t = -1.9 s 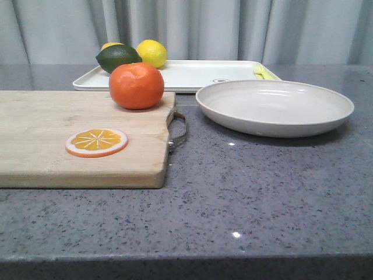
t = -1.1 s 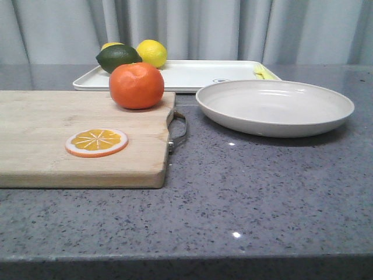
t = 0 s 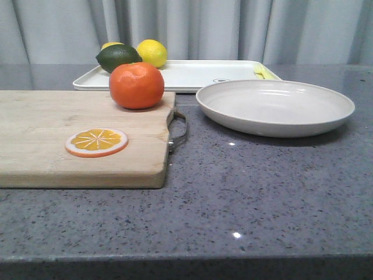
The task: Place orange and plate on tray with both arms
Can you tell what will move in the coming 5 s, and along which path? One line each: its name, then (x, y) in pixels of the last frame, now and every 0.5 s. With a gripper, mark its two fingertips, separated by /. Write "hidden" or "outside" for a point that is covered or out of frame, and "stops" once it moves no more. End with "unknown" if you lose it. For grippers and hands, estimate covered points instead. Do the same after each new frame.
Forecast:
whole orange: (136, 86) (136, 86) (136, 86) (136, 86) (136, 86) (136, 86) (136, 86) (135, 85) (135, 86) (160, 83) (202, 79)
robot's left gripper: outside outside outside outside outside (132, 38)/(162, 42) (135, 64)/(164, 70) (137, 82)/(164, 90) (138, 89)/(164, 96) (144, 85)/(169, 91) (196, 21)/(225, 24)

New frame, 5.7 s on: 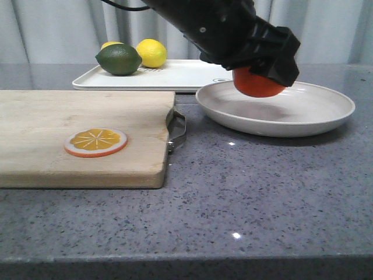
whole orange: (260, 73) (262, 86) (264, 96) (265, 96) (265, 96) (265, 96) (265, 96) (265, 96) (265, 96) (265, 96) (257, 85)
round white plate: (275, 108) (275, 108) (275, 108) (275, 108) (275, 108) (275, 108) (275, 108) (275, 108) (275, 108) (275, 108) (267, 97)
robot's left gripper: (263, 71)/(295, 78) (265, 97)/(296, 106) (264, 101)/(300, 111) (264, 46)/(304, 52) outside outside outside stops
robot's right gripper: outside outside outside outside outside outside outside (356, 44)/outside (317, 77)/(354, 82) (310, 103)/(345, 107) (321, 104)/(328, 105)

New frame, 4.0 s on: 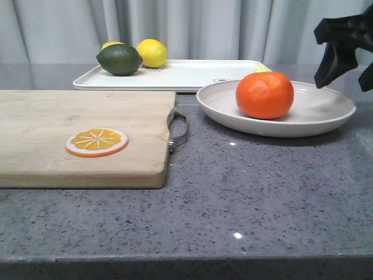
whole orange: (265, 96) (265, 96) (257, 85) (237, 59) (217, 33) (199, 30) (189, 53) (187, 61) (186, 63) stops
round white plate: (275, 108) (275, 108) (267, 97) (247, 70) (227, 44) (209, 39) (198, 61) (196, 68) stops
robot's right gripper: (317, 77)/(354, 82) (310, 103)/(345, 107) (321, 104)/(328, 105) (319, 76)/(322, 77) (291, 1)/(293, 2) (249, 40)/(251, 41) (234, 65)/(236, 66) (237, 67)/(239, 68) (229, 61)/(247, 69) outside outside

